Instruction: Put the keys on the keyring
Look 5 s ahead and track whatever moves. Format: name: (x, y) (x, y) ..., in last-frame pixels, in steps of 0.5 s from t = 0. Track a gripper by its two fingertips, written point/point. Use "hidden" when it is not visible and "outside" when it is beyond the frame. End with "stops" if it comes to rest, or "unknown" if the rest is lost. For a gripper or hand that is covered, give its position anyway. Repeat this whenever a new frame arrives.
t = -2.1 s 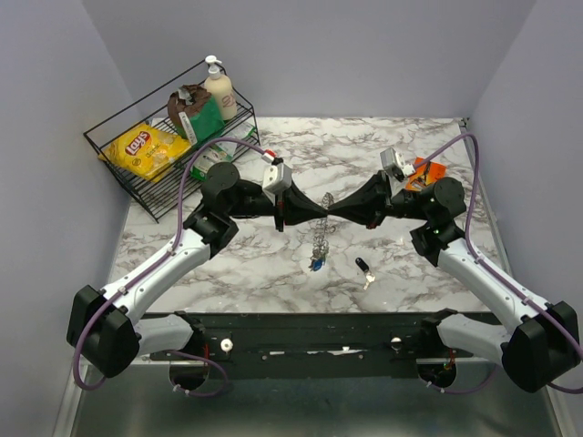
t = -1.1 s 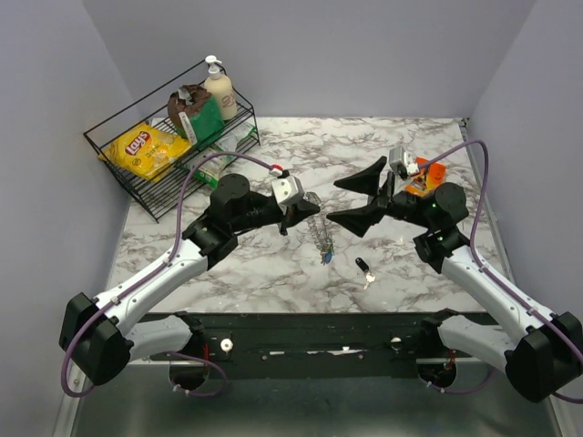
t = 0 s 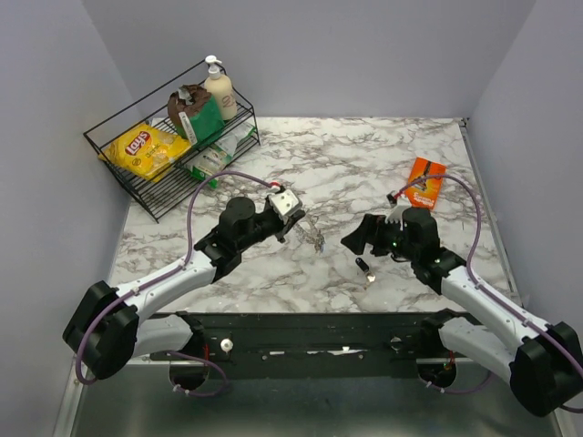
black-headed key: (365, 272) (367, 273) (366, 273) (362, 271) (358, 264) (354, 251) stops
robot's right gripper: (343, 239)/(364, 238) (349, 253)/(370, 257) (353, 260)/(370, 265) (359, 265)/(367, 268) (355, 253)/(355, 253) (352, 240)/(364, 243) (352, 239)/(367, 241) (353, 242)/(366, 242) (348, 248)/(357, 247) stops

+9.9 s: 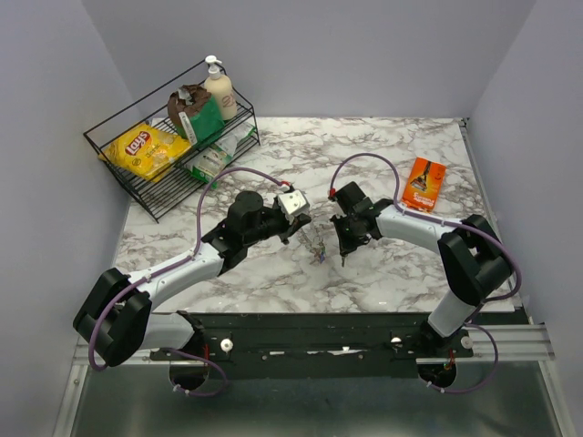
black-headed key: (344, 253) (344, 252) (344, 251) (341, 244) (334, 237) (324, 243) (324, 237) (322, 228) (322, 223) stops
robot's right gripper: (342, 249)/(343, 249) (341, 250)/(343, 249) (343, 250)/(343, 250) (341, 240)/(341, 240) (333, 230)/(333, 230) (324, 236)/(324, 236) (324, 233)/(324, 233) (323, 219)/(323, 219) (322, 215)/(322, 215) (319, 216)/(319, 216) (319, 219)/(319, 219)

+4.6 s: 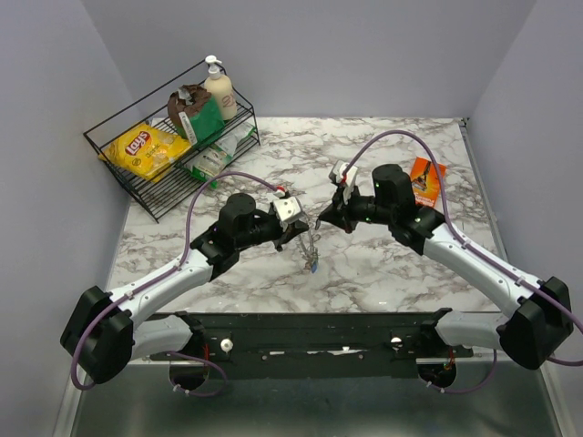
black-headed key: (319, 223) (318, 226) (317, 229) (316, 233) (316, 233) (315, 234) (314, 234) (312, 236) (312, 232) stops
robot's right gripper: (319, 216)/(319, 216) (318, 220)/(318, 220) (316, 224)/(316, 224) stops

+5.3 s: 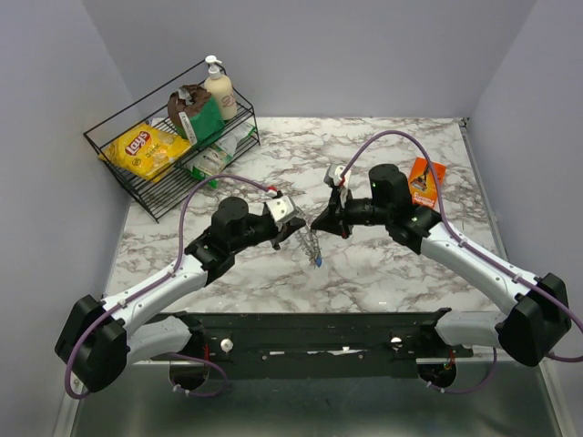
large metal keyring with blue tag: (308, 237) (309, 237) (307, 237) (306, 238) (306, 236) (306, 235) (308, 236) (312, 240) (316, 246) (314, 245) (311, 243)
black-headed key: (313, 230) (312, 229) (312, 229) (314, 229) (313, 229) (313, 230) (314, 232) (316, 235) (320, 238) stops
robot's right gripper: (311, 225)/(311, 225) (310, 223)/(310, 223) (310, 221)/(310, 221) (311, 219)/(311, 219) (310, 220)/(310, 220) (309, 229)/(316, 215) (316, 226)/(330, 200) (327, 220)/(334, 197) (328, 231)/(327, 213) (320, 233)/(318, 222) (318, 230)/(317, 226)

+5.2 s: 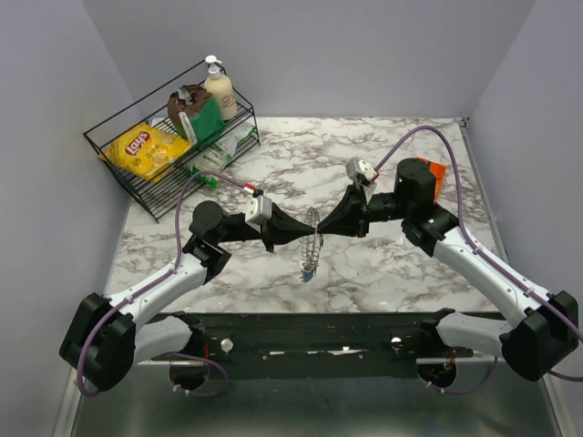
robot's left gripper: (315, 230)/(315, 230) (316, 225)/(316, 230) (314, 195)/(317, 212) (314, 208)/(317, 220) (314, 218)/(315, 228) (317, 222)/(318, 228) (319, 226)/(319, 226) (318, 230)/(318, 230) (318, 224)/(318, 224) stops
robot's right gripper: (318, 228)/(318, 227) (317, 226)/(317, 226) (318, 226)/(318, 226) (319, 224)/(319, 224) (319, 225)/(319, 225) (319, 225)/(319, 225) (319, 224)/(319, 224) (320, 227)/(324, 210) (324, 222)/(329, 206) (327, 217)/(330, 205) (326, 214)/(327, 213)

